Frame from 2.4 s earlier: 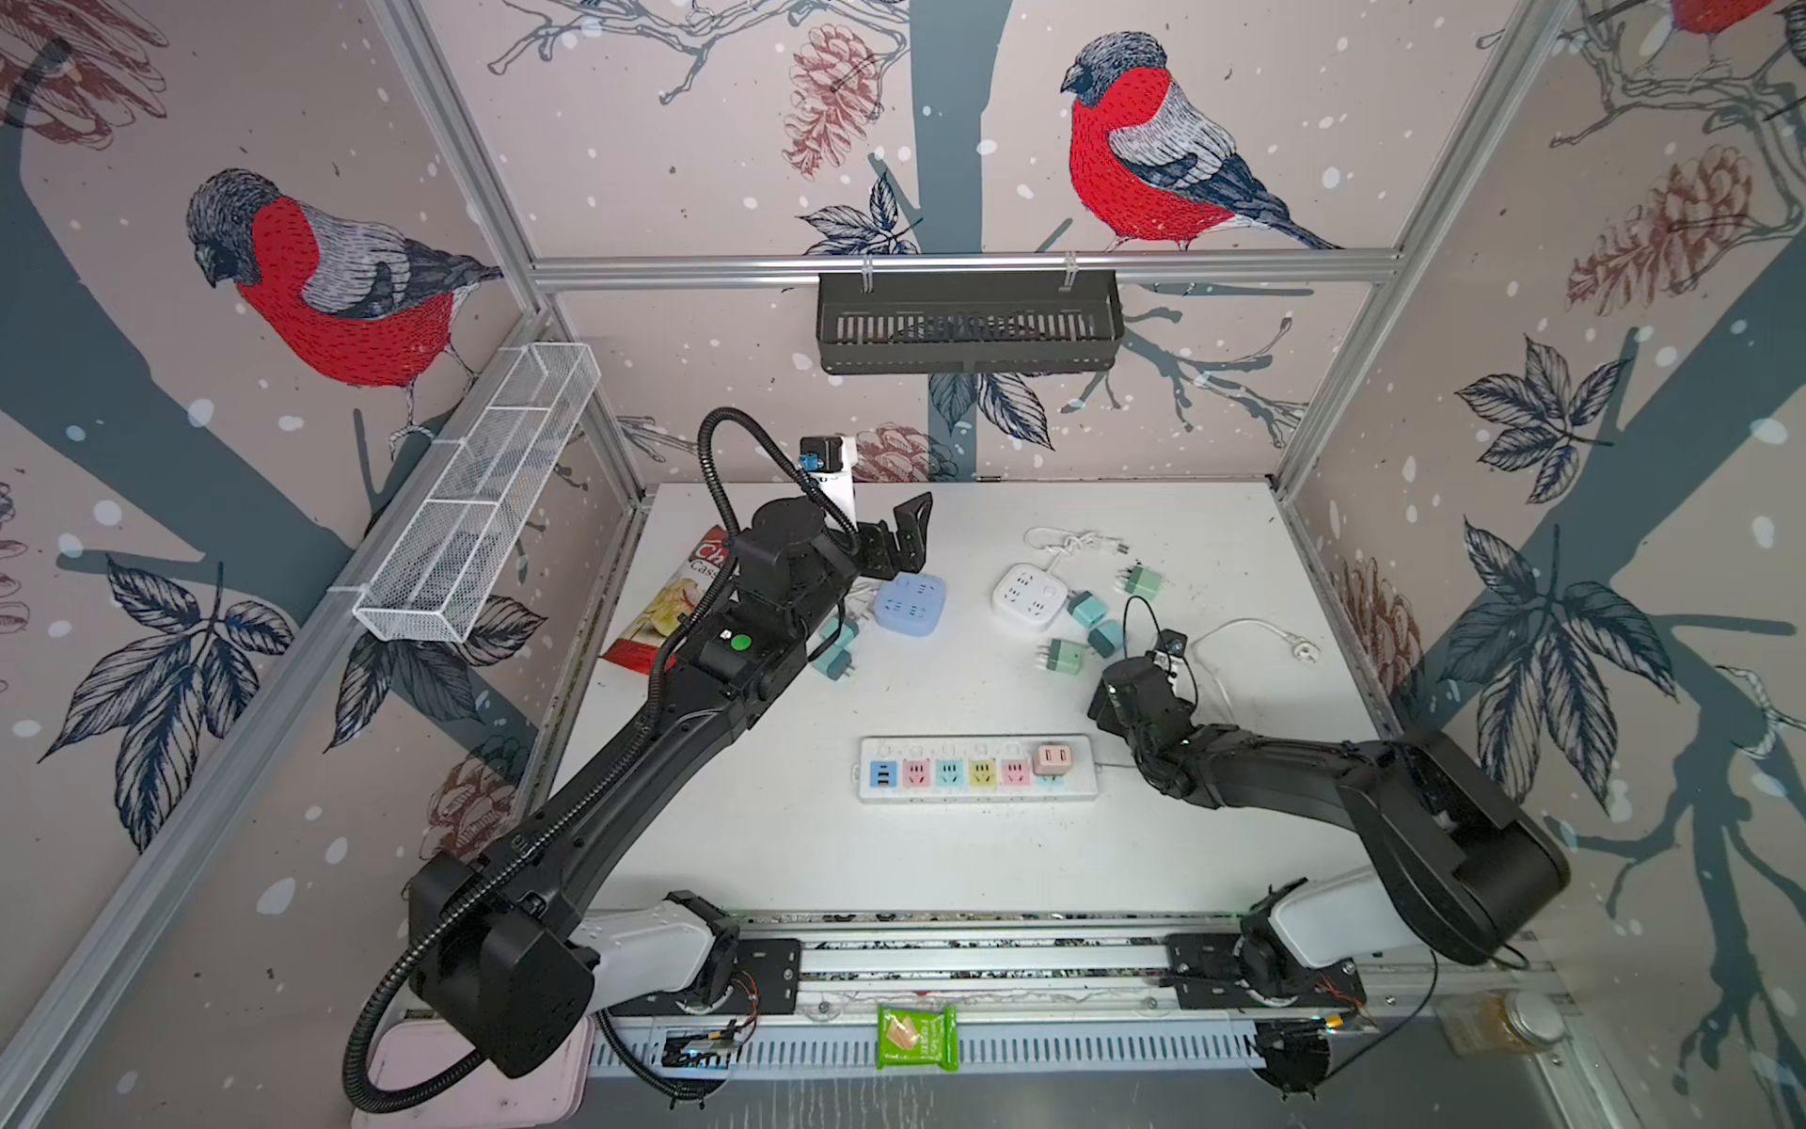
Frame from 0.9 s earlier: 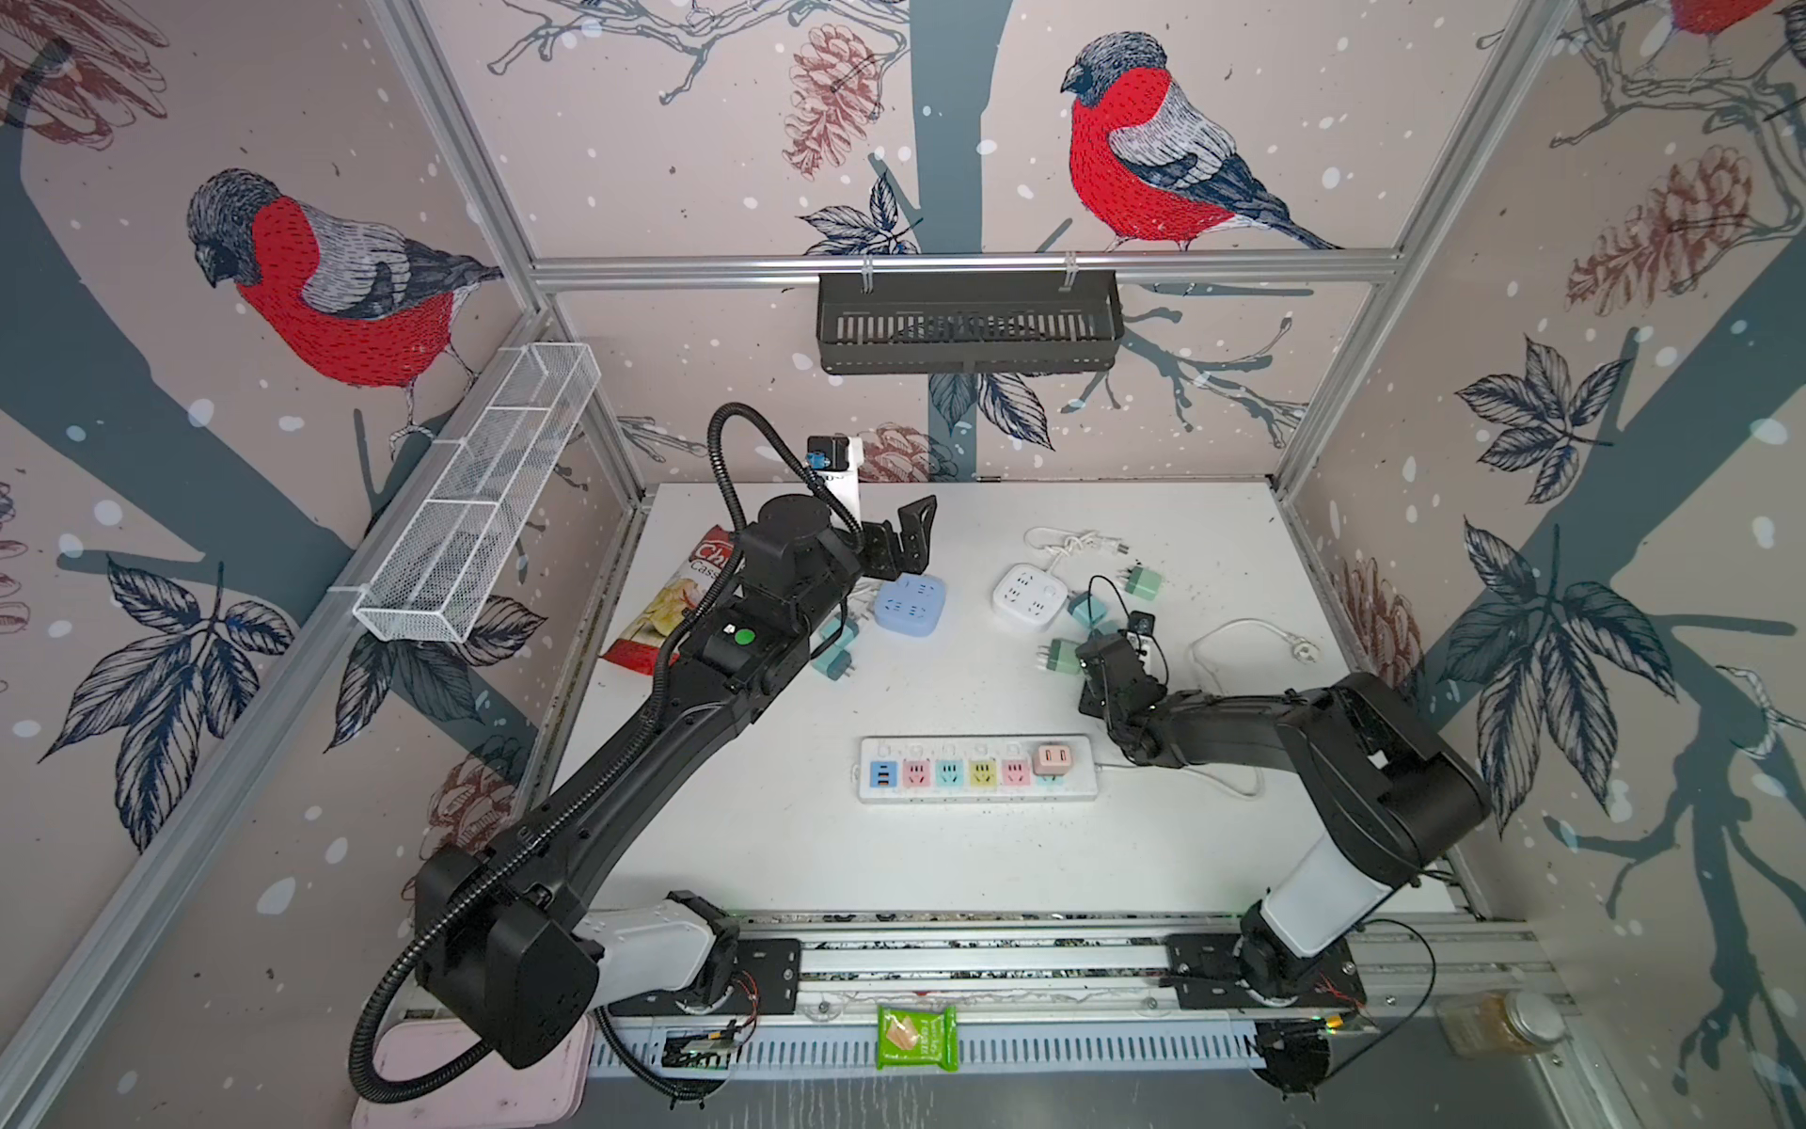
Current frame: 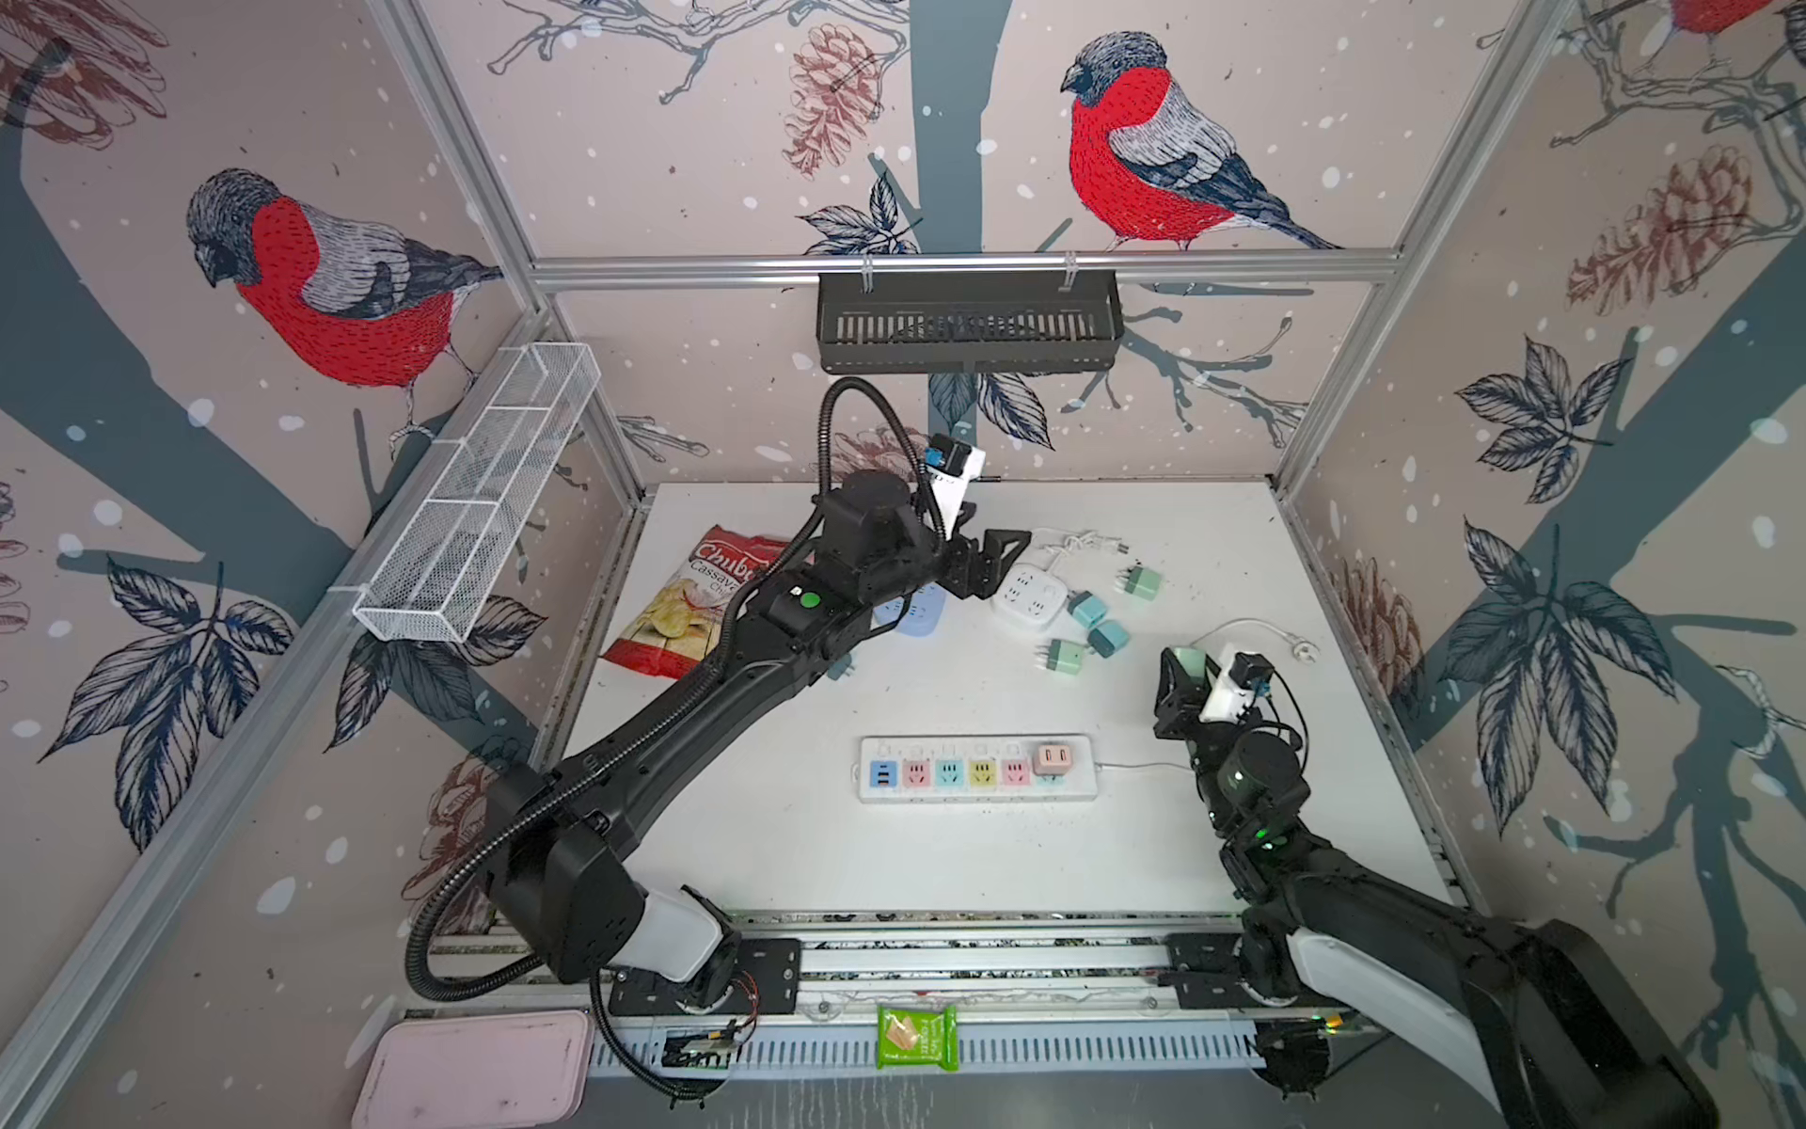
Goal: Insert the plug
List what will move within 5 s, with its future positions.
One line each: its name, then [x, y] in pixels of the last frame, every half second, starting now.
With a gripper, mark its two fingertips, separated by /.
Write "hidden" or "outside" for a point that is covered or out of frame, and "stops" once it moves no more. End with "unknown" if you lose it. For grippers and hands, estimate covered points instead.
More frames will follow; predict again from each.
green plug adapter: [1188, 666] [1131, 671] [1121, 672] [1118, 677] hidden hidden hidden hidden hidden hidden hidden
robot's left gripper: [976, 507]/[1027, 535] [1029, 557]/[1071, 591] [1076, 629]/[1114, 661] [1087, 651]/[1123, 683] [1105, 670]/[1131, 693] [1112, 672]/[1126, 684] [1064, 618]/[1080, 631] [995, 578]/[1010, 595] [969, 658]/[974, 681] [975, 685]/[978, 708] [1013, 729]/[1014, 751]
robot's right gripper: [1165, 652]/[1196, 654] [1114, 658]/[1142, 643] [1093, 674]/[1119, 654] [1085, 681]/[1109, 658] [1085, 680]/[1109, 658] [1086, 678]/[1114, 655] [1082, 677]/[1145, 635] [1158, 628]/[1227, 619] [1185, 619]/[1252, 613] [1205, 617]/[1274, 613] [1205, 616]/[1271, 627]

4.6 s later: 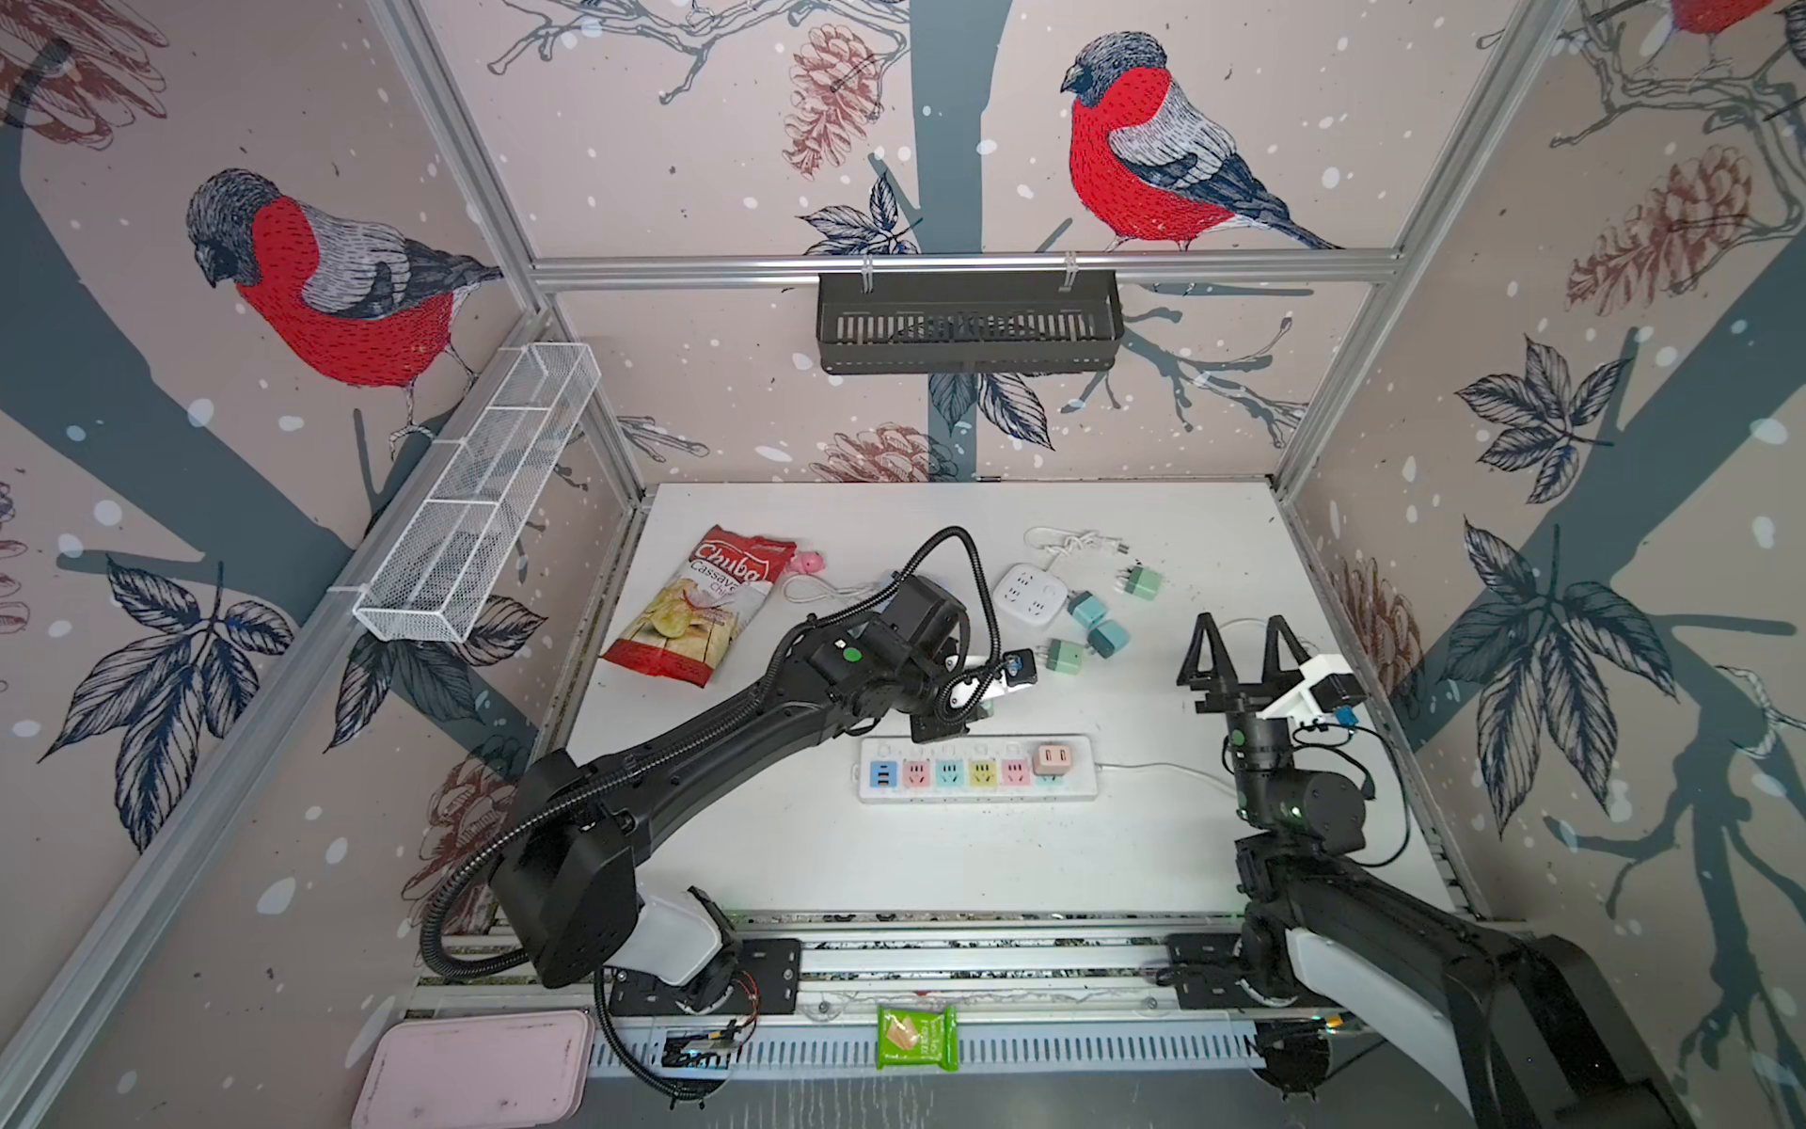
robot's left gripper: [982, 694]/[985, 716] [1020, 737]/[1021, 759] [1028, 757]/[1028, 779] [1024, 748]/[1025, 769] [1027, 749]/[1028, 769] [1027, 748]/[1028, 768] [1026, 751]/[1027, 771] [1026, 748]/[1028, 772] [1029, 673]/[1041, 753] [875, 480]/[963, 521] [771, 466]/[846, 472]
robot's right gripper: [1205, 615]/[1273, 618] [1202, 617]/[1268, 627] [1209, 616]/[1273, 628] [1213, 615]/[1277, 628] [1215, 614]/[1279, 628] [1220, 614]/[1282, 629] [1224, 613]/[1285, 629] [1226, 613]/[1286, 630] [1236, 637]/[1287, 677] [1271, 620]/[1308, 675] [1219, 631]/[1273, 672]

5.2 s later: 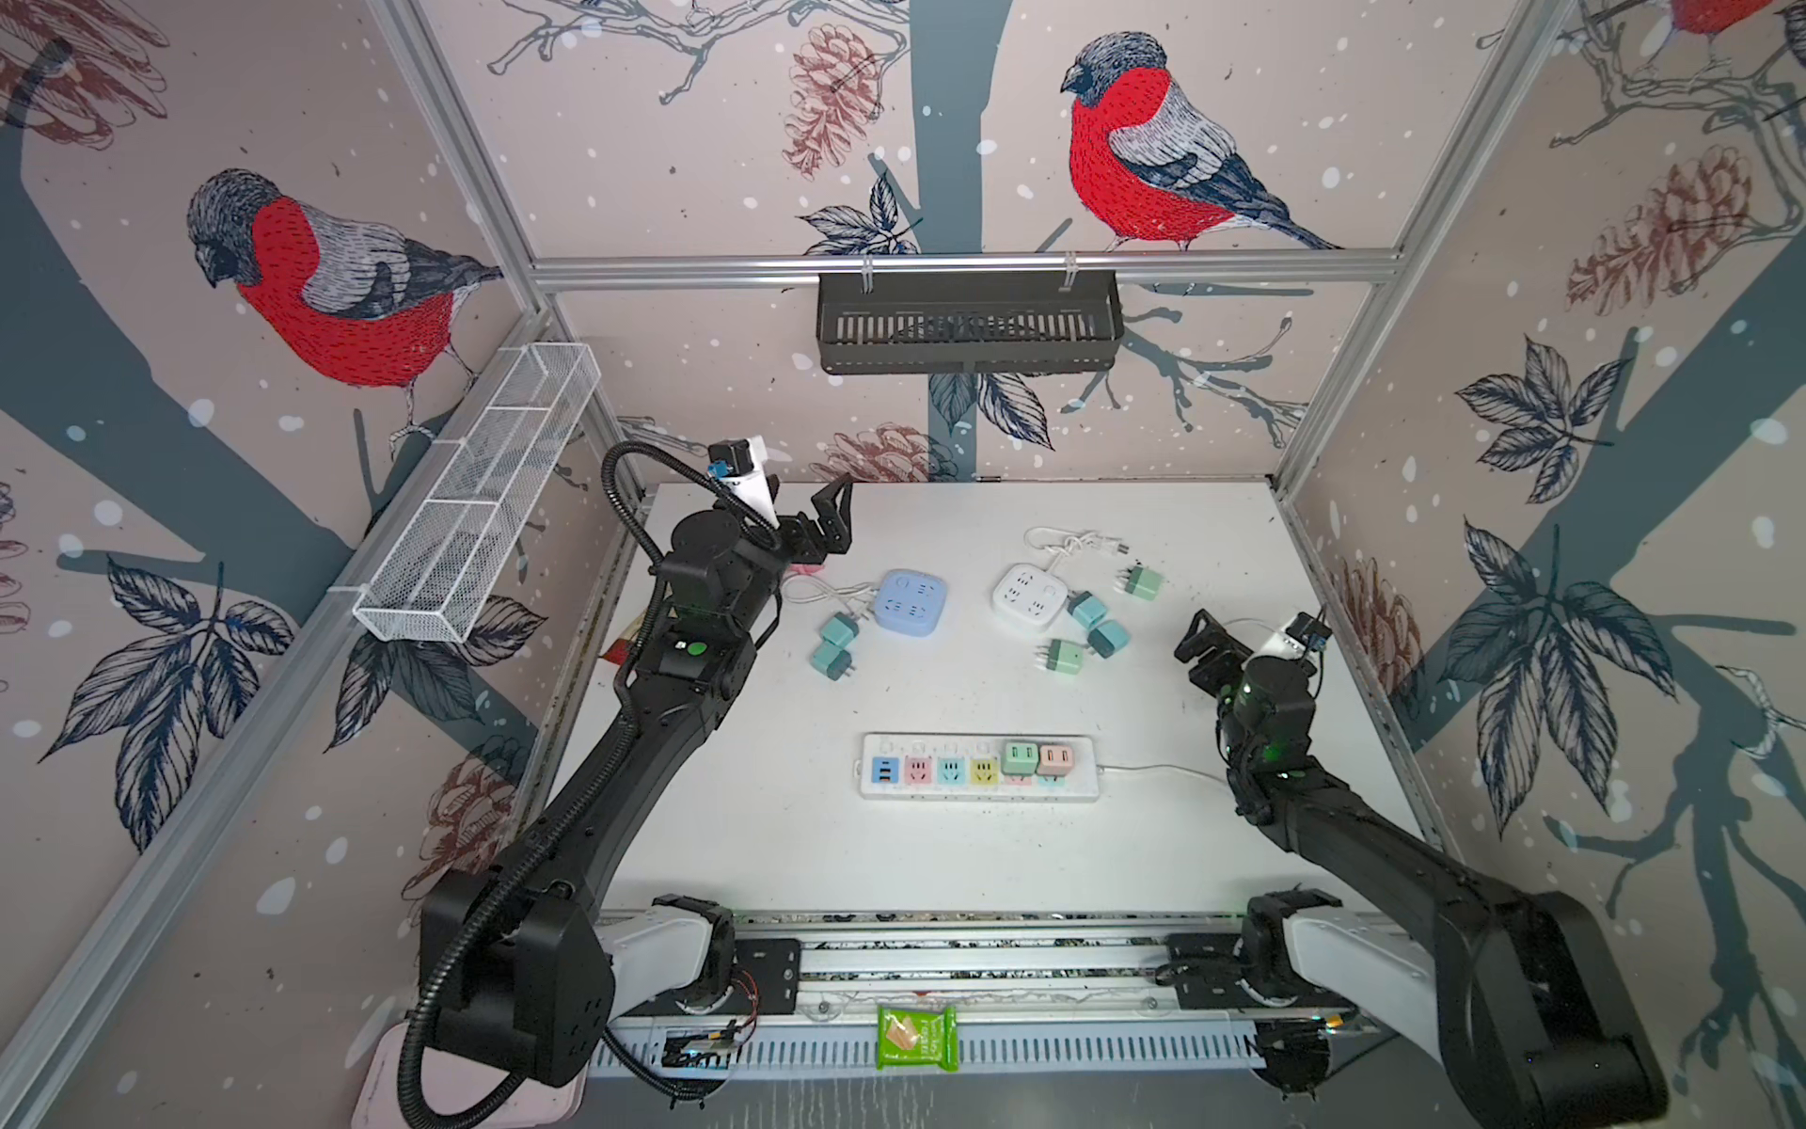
teal plug adapter: [1106, 638] hidden hidden hidden hidden hidden hidden hidden hidden hidden [1132, 669]
robot's left gripper: [777, 477]/[847, 476] [733, 473]/[800, 444] [696, 505]/[754, 472] [779, 480]/[846, 468] [822, 488]/[893, 487] [824, 487]/[892, 486] [822, 486]/[890, 485] [818, 485]/[884, 483] [822, 487]/[887, 484] [865, 487]/[926, 493] [954, 505]/[1011, 530]
robot's right gripper: [1201, 614]/[1257, 652] [1125, 584]/[1178, 609] [1103, 610]/[1153, 632] [1097, 626]/[1146, 649] [1093, 628]/[1142, 652] [1095, 630]/[1135, 649] [1096, 631]/[1131, 647] [1103, 630]/[1131, 642] [1125, 630]/[1152, 642] [1143, 627]/[1171, 636] [1122, 662]/[1149, 657]

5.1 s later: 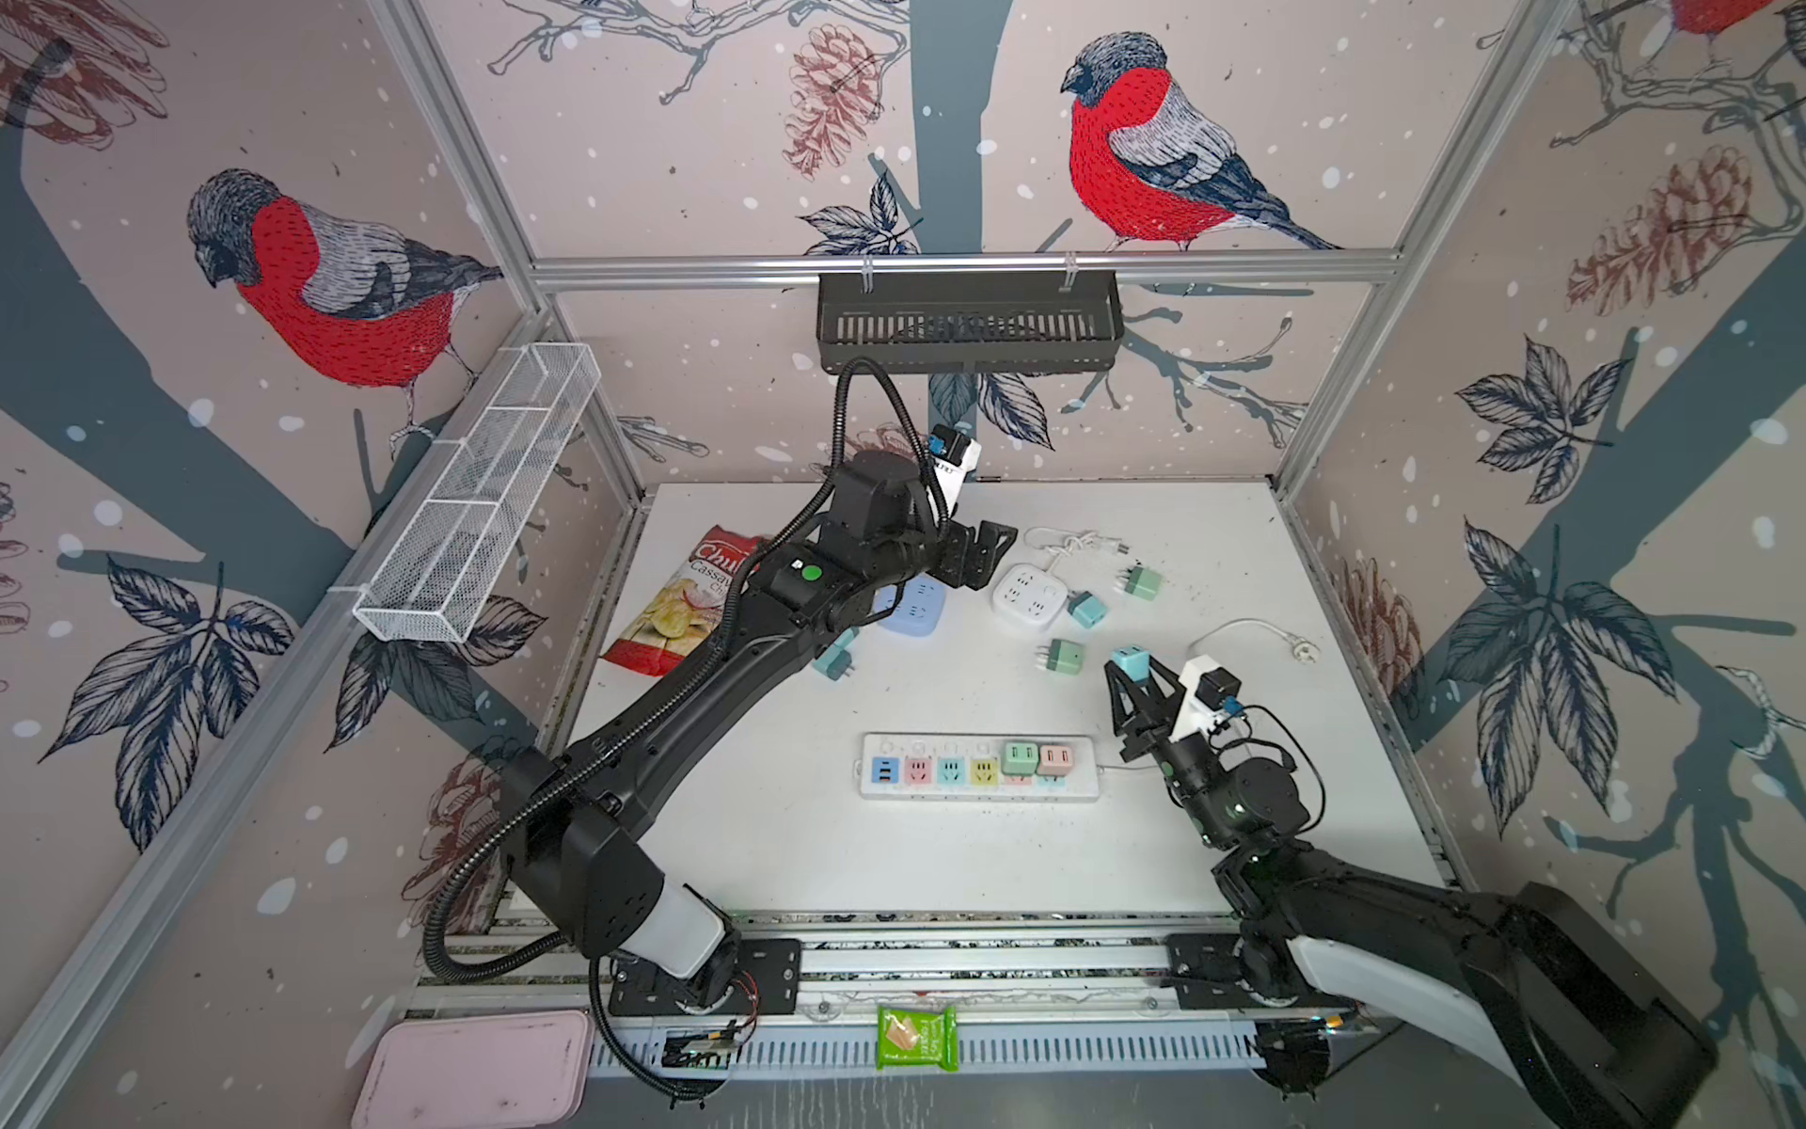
teal plug adapter: [1132, 669] [1086, 683] [1095, 680] [1108, 679] [1104, 672] [1101, 666] hidden hidden hidden hidden hidden
robot's left gripper: [960, 508]/[1015, 534] [1001, 539]/[1048, 572] [1073, 616]/[1110, 650] [1092, 642]/[1126, 677] [1110, 663]/[1128, 681] [1105, 660]/[1119, 675] [1015, 580]/[1031, 593] [947, 617]/[956, 639] [924, 660]/[928, 684] [969, 712]/[969, 735] [997, 741]/[997, 763]
robot's right gripper: [1109, 664]/[1136, 655] [1066, 687]/[1094, 667] [1071, 682]/[1101, 663] [1088, 672]/[1119, 653] [1087, 673]/[1119, 654] [1076, 677]/[1151, 639] [1092, 665]/[1171, 635] [1118, 647]/[1199, 630] [1182, 633]/[1260, 644] [1227, 627]/[1296, 651] [1225, 628]/[1292, 651]

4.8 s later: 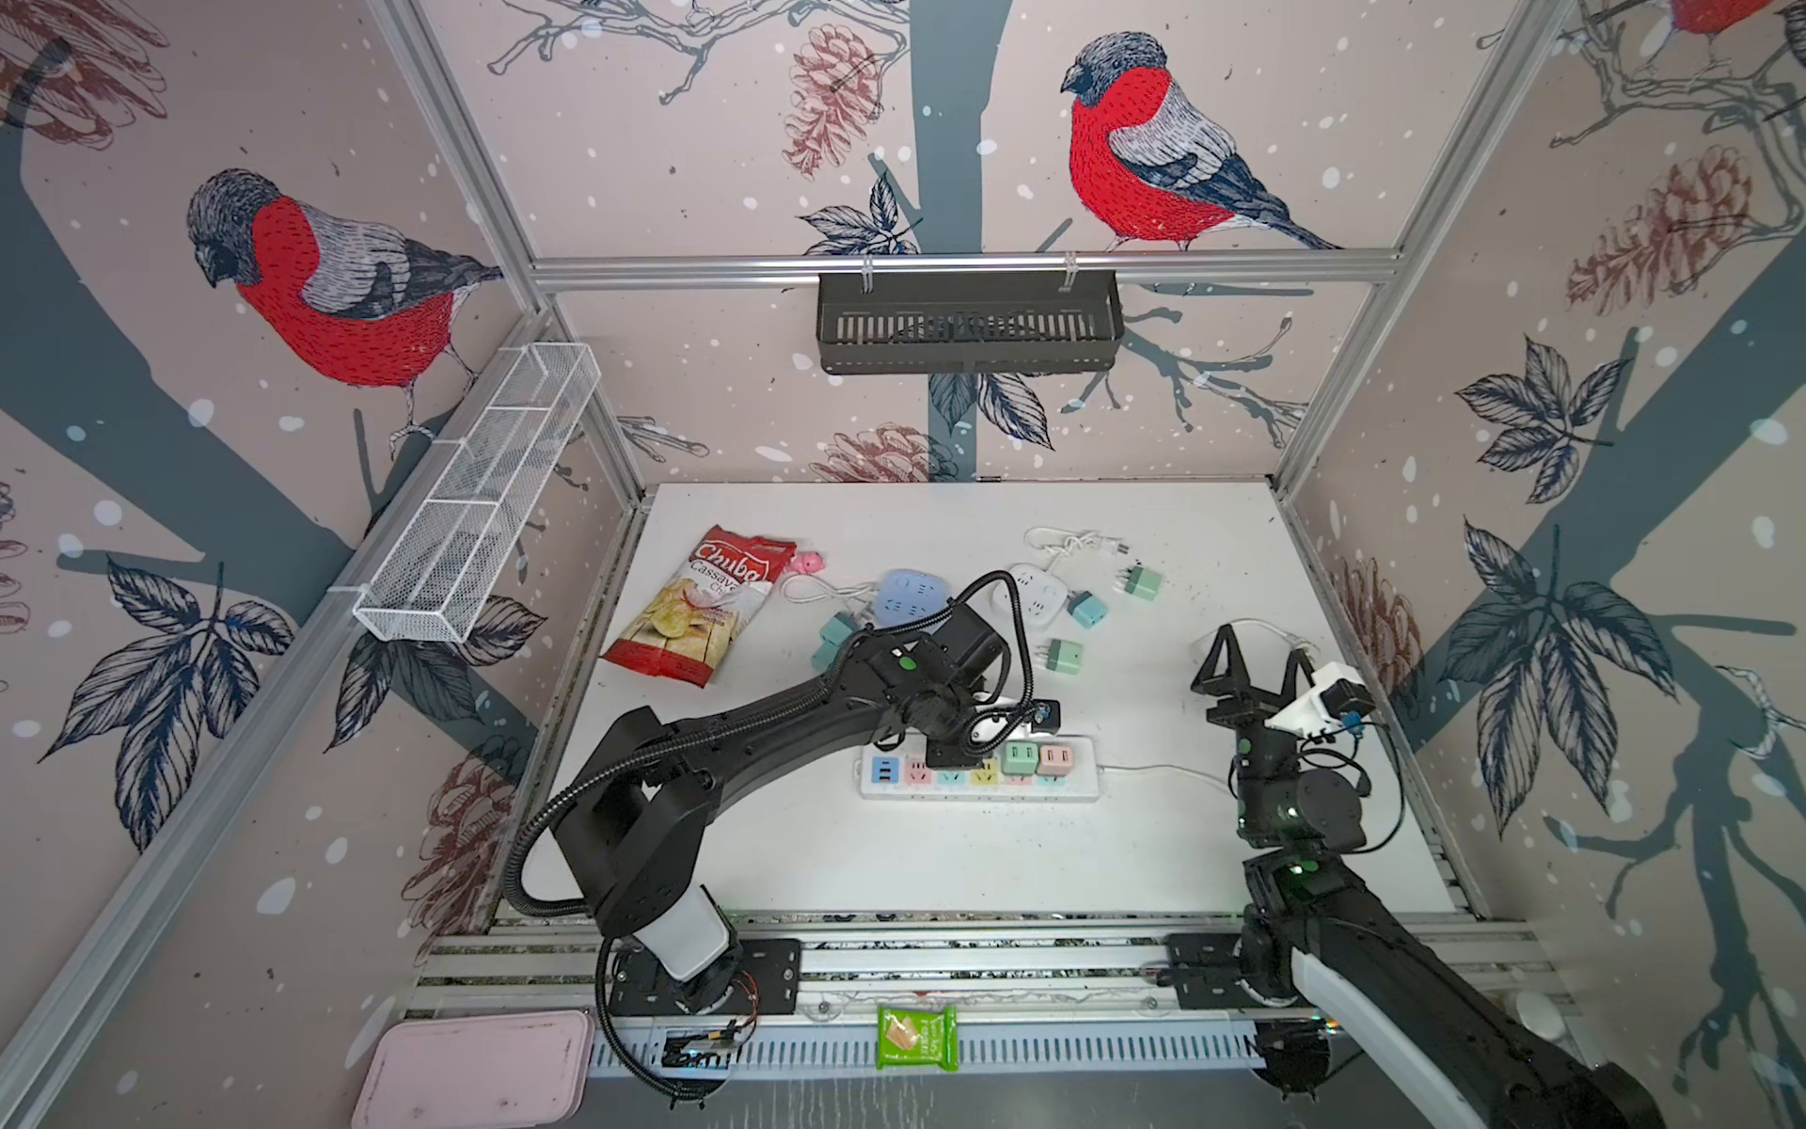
robot's left gripper: [989, 732]/[988, 754] [993, 751]/[993, 774] [996, 731]/[998, 753] [996, 747]/[998, 769] [997, 752]/[998, 774] [994, 747]/[996, 768] [995, 748]/[996, 769] [995, 750]/[997, 771] [995, 754]/[997, 775] [1002, 752]/[1004, 772] [999, 654]/[1019, 733]

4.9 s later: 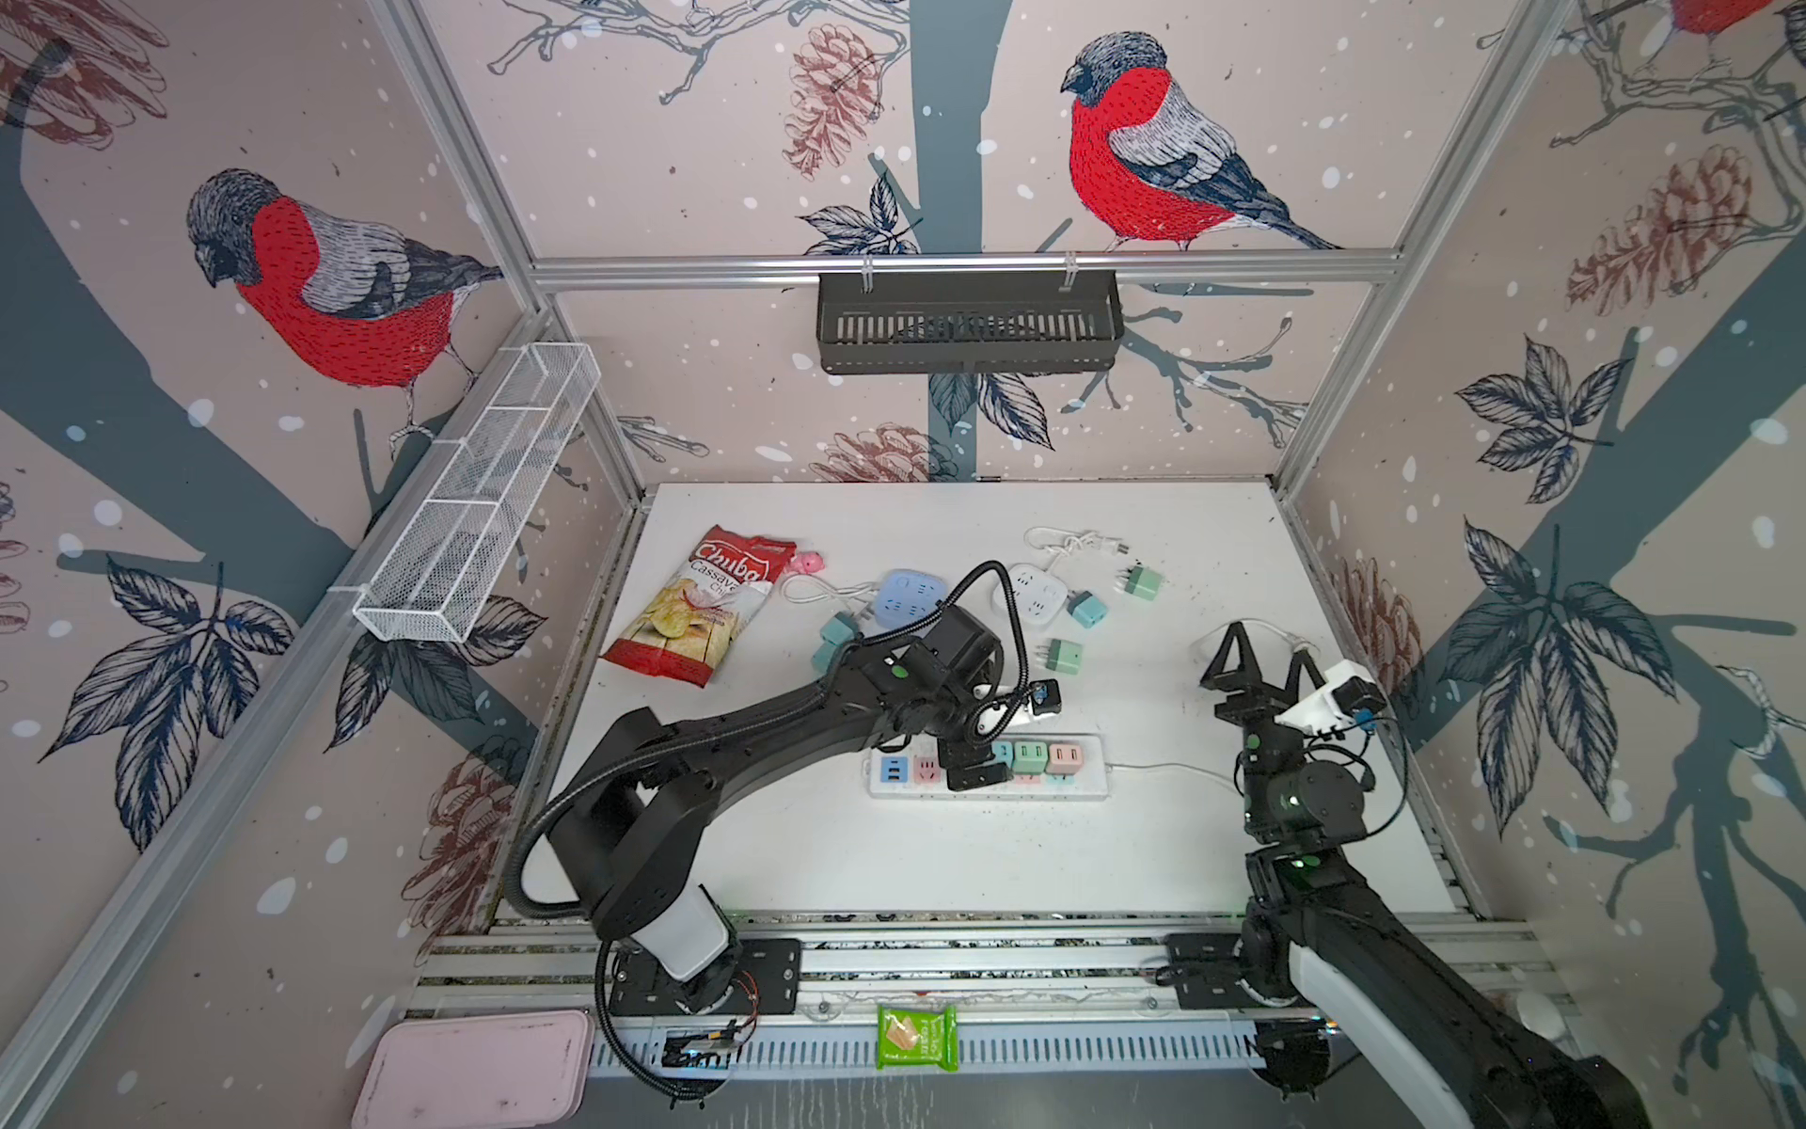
robot's left gripper: [1000, 701]/[1008, 777] [863, 478]/[947, 514] [819, 453]/[897, 481] [851, 468]/[920, 495] [866, 477]/[931, 503] stops
robot's right gripper: [1237, 625]/[1298, 652] [1239, 638]/[1296, 675] [1169, 603]/[1229, 631] [1062, 613]/[1122, 623] [1045, 629]/[1107, 634] [1050, 631]/[1115, 636] [1066, 642]/[1131, 651] [1082, 664]/[1150, 676] [1093, 698]/[1112, 702] [1088, 695]/[1099, 697] [1084, 673]/[1095, 675]

